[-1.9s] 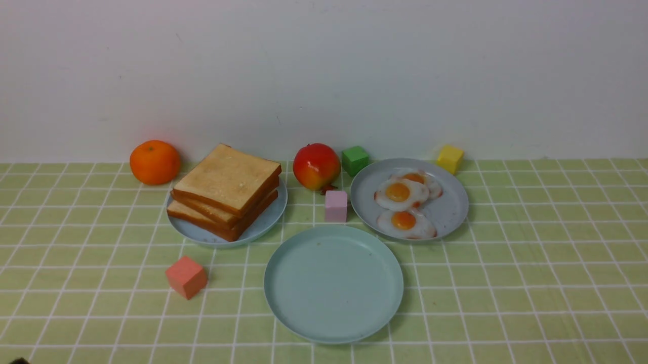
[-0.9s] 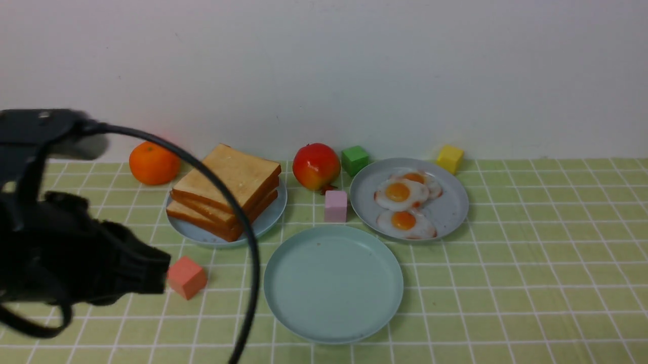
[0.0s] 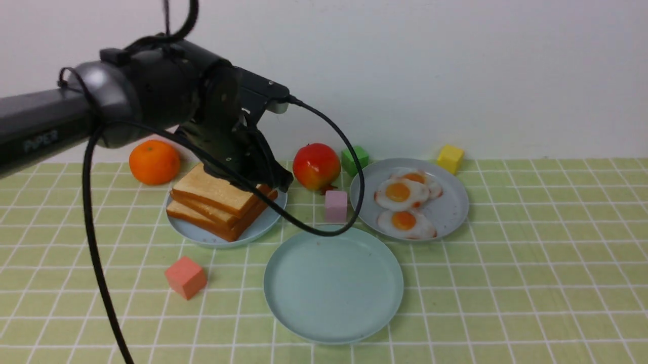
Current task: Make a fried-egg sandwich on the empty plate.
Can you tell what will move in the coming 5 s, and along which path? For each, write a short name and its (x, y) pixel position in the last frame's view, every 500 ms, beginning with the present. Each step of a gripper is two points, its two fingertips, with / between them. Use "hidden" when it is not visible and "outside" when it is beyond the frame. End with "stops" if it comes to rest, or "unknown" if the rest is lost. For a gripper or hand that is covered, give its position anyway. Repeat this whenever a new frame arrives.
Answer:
toast slice: (227, 180) (227, 180) (227, 179) (264, 208) (310, 244) (336, 271) (336, 277) stops
robot's left gripper: (243, 179)/(253, 184) (243, 190)/(268, 205) (251, 194)/(253, 196) (261, 155)/(264, 157) (343, 274)/(345, 276) (348, 274)/(357, 286) (329, 193)/(349, 204) (213, 217)/(213, 217) (184, 227)/(184, 227) (187, 230)/(187, 230) (192, 234)/(192, 234)
robot's right gripper: outside outside outside outside outside outside (592, 286)/(620, 283) (456, 210)/(481, 216) (421, 196)/(441, 210) (416, 190)/(437, 206) (408, 185)/(427, 201)

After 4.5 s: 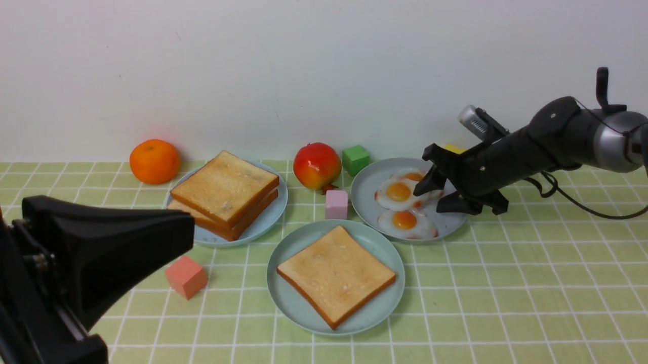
fried egg: (401, 194) (401, 194) (399, 193) (375, 215) (351, 237) (336, 254) (334, 264) (331, 274) stops
robot's left gripper: (187, 230)/(187, 230) (192, 234)/(192, 234) (192, 236)/(192, 236) (191, 237)/(191, 237) (186, 233)/(186, 233) (183, 241)/(183, 241) (182, 243)/(183, 243) (224, 294)/(225, 294) (233, 224)/(233, 224) (229, 189)/(245, 196) (229, 196)/(250, 210)
robot's right gripper: (416, 190)/(437, 206) (408, 185)/(427, 201) (412, 190)/(425, 201) (415, 188)/(419, 192) (405, 148)/(409, 152) (351, 240)/(357, 243) (345, 256)/(364, 267) (466, 193)/(482, 196) outside outside outside

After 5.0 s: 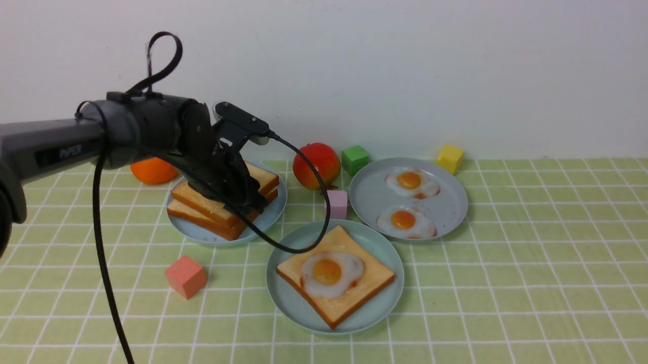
toast slice: (225, 189) (256, 200) (286, 211) (315, 225) (333, 251) (337, 264) stops
robot's left gripper: (229, 196)/(250, 210) (233, 197)/(245, 205) (228, 159)/(230, 160) (337, 246)/(339, 248) (349, 265)/(351, 268) (348, 274)/(354, 282) (353, 254)/(374, 275) (238, 164)/(238, 164) (111, 330)/(111, 330) outside outside

